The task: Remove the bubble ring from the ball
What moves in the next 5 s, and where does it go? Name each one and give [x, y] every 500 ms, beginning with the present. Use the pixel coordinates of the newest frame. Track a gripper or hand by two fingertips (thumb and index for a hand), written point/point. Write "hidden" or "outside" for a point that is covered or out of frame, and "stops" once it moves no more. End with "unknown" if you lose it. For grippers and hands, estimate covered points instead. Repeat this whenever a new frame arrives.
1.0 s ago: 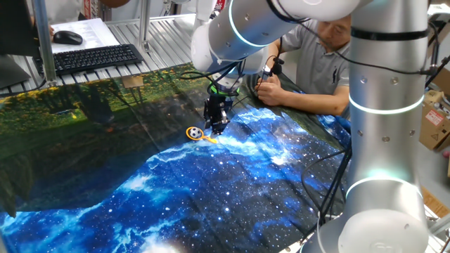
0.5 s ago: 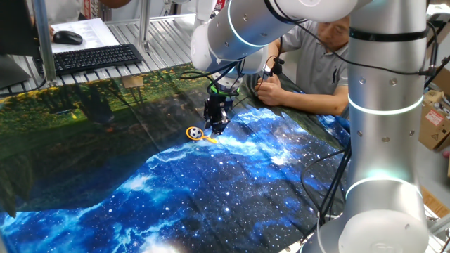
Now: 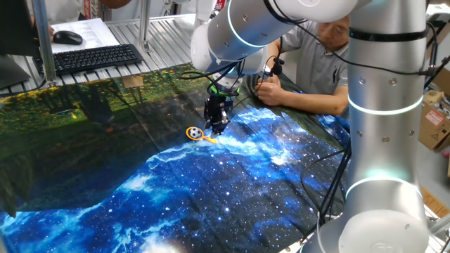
black robot gripper: [214, 136]/[207, 128] [214, 136]/[207, 128] [214, 136]/[207, 128] [213, 136]/[205, 127] [213, 137]/[205, 128] [213, 137]/[205, 129] [214, 137]/[206, 129] [212, 136]/[207, 130] [211, 134]/[207, 130] [211, 130]/[208, 127] [213, 124]/[210, 121]
human hand on the right: [262, 83]/[255, 86] [250, 107]/[245, 112] [237, 124]/[233, 131] [222, 131]/[218, 137] [229, 121]/[225, 126] [247, 101]/[242, 106] [265, 82]/[258, 85] [265, 82]/[258, 85] [266, 82]/[258, 85] [266, 80]/[258, 83] [266, 75]/[258, 79]

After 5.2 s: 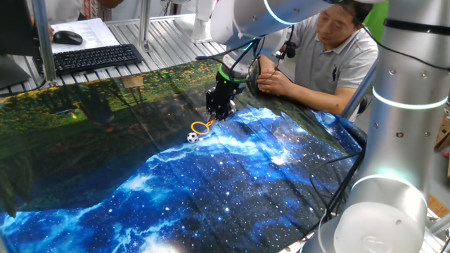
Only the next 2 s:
orange bubble ring: [202, 126] [205, 130] [207, 137] [205, 148] [202, 156]
black robot gripper: [214, 121]/[211, 118] [215, 122]/[210, 119] [215, 127]/[208, 124] [214, 133]/[202, 132] [213, 138]/[197, 137]

